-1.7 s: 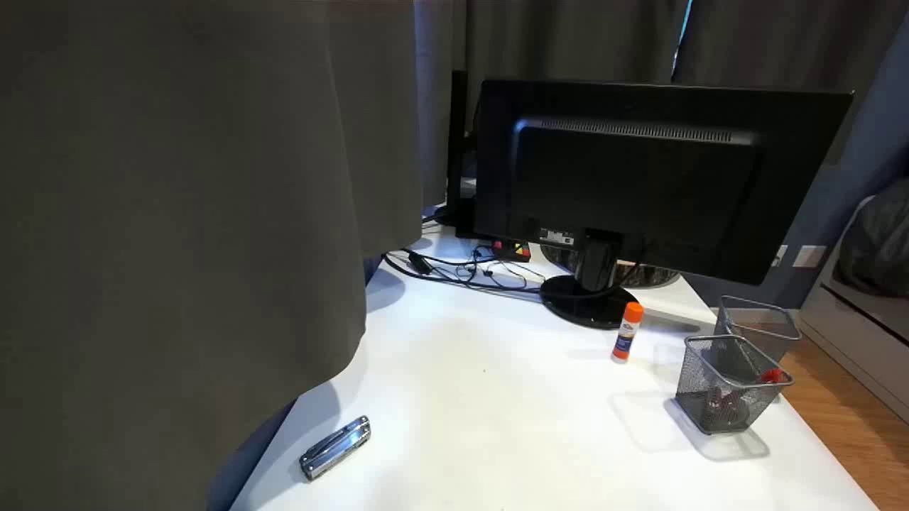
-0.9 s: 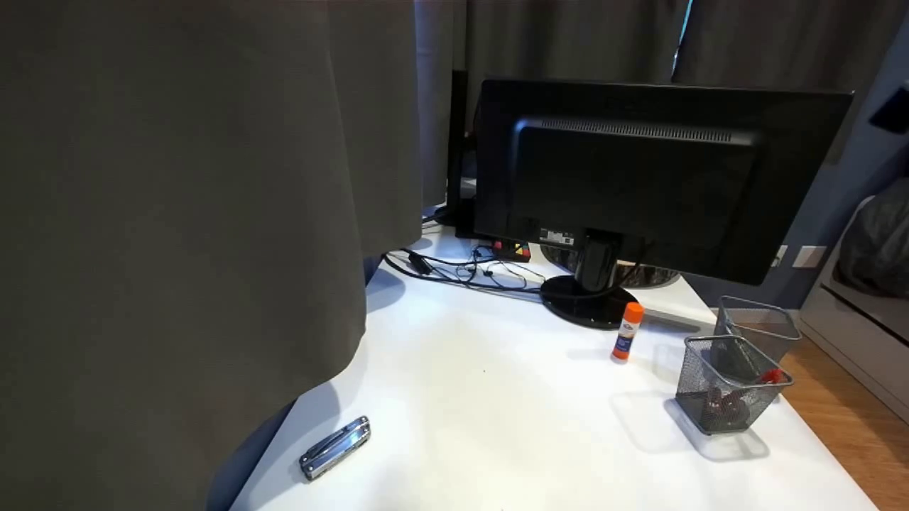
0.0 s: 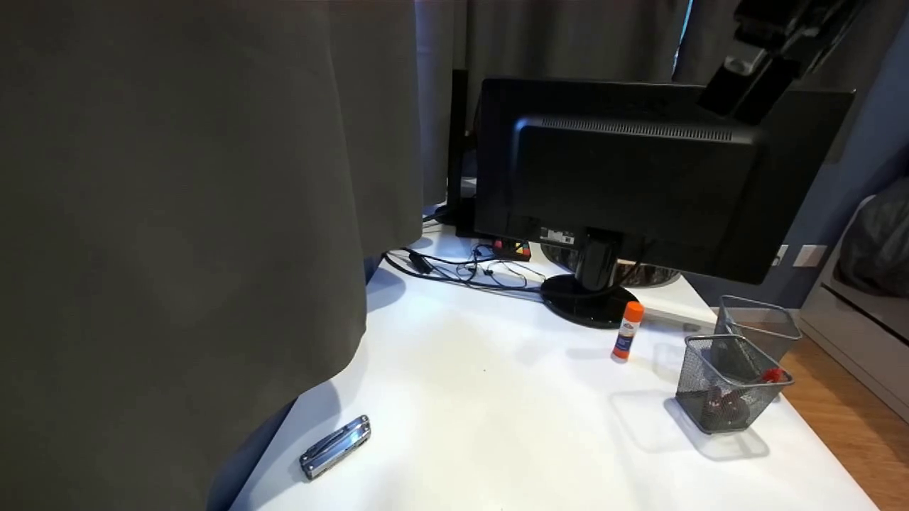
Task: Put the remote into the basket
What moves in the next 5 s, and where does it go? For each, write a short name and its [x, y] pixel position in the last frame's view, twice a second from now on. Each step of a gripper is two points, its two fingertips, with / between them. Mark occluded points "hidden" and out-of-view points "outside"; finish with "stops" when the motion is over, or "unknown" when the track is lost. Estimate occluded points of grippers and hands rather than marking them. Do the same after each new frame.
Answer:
silver multitool: [335, 447] [335, 447] [335, 447] [335, 447] [335, 447] [335, 447] [335, 447] [337, 448] [338, 449] [401, 429] [436, 407]
gripper: [738, 124]/[707, 115] [578, 271]/[556, 295] [520, 338]/[501, 374] [426, 317]/[378, 345] [361, 348]/[309, 391] [338, 363]/[283, 411] [324, 398]/[265, 447] [343, 413]/[288, 459] [349, 445]/[293, 489] [426, 443]/[385, 487] [439, 326]/[401, 357]

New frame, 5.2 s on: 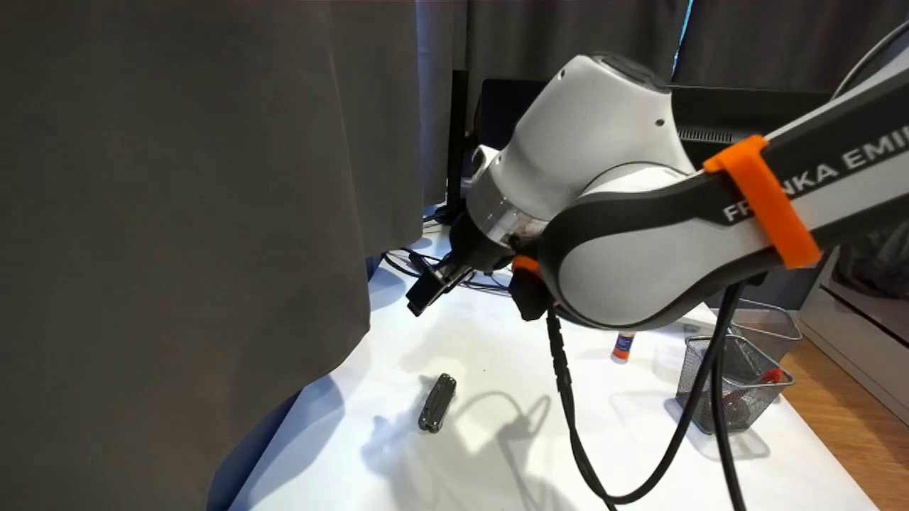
gripper: [453, 282]/[414, 311] [440, 325]/[386, 347] [462, 376]/[406, 401] [469, 385]/[413, 408] [462, 384]/[401, 399] [465, 402]/[405, 419] [465, 401]/[408, 419] [471, 399]/[415, 418] [494, 387]/[439, 407] [496, 398]/[439, 398] [471, 388]/[442, 382]

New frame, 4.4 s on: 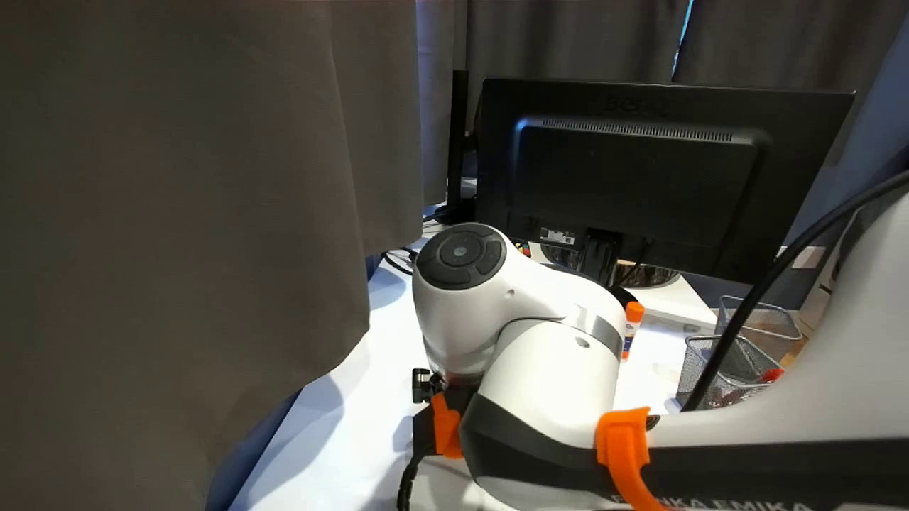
silver multitool: hidden hidden hidden hidden hidden hidden hidden [579, 296] [612, 265] [686, 238] [744, 251]
glue stick with orange cap: [626, 332] hidden hidden hidden hidden hidden [647, 340] [656, 336] stops
wire mesh basket holding a red item: [730, 385] [730, 385] [730, 385] [730, 385] [730, 385] [731, 385] [747, 383] hidden [763, 380] stops
gripper: [498, 399]/[440, 402] [476, 390]/[442, 384] [459, 385]/[438, 380] [506, 355]/[487, 350] [516, 356]/[496, 352] [550, 341]/[531, 337] [628, 303]/[612, 295] [584, 294]/[570, 283] [618, 253]/[603, 243] [687, 226]/[670, 217] [755, 252]/[733, 246]

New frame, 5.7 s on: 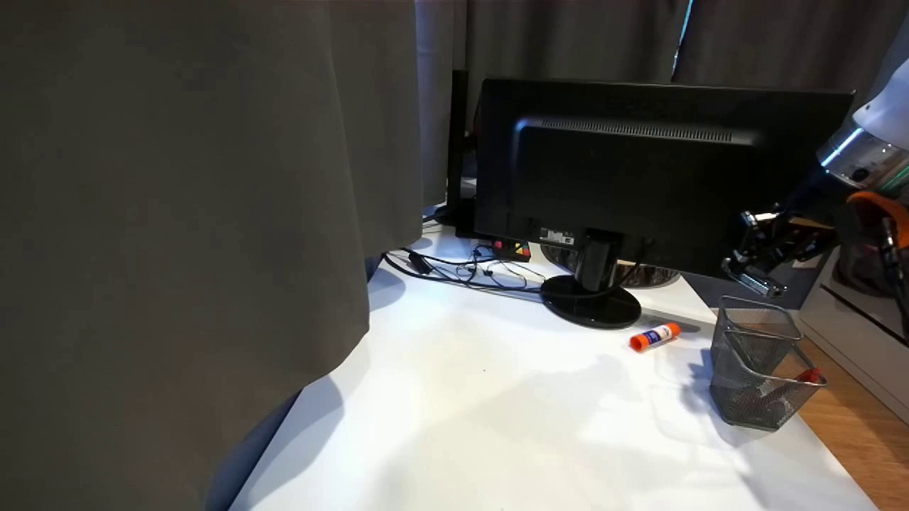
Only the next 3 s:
silver multitool: [753, 278] [763, 288] [748, 312] [736, 322] [735, 324] [741, 322] [746, 320]
gripper: [756, 274]/[734, 271] [762, 280]/[740, 280] [748, 304]/[724, 302] [740, 322]/[716, 318] [737, 317]/[713, 312] [752, 305]/[727, 299] [755, 313]/[730, 307]

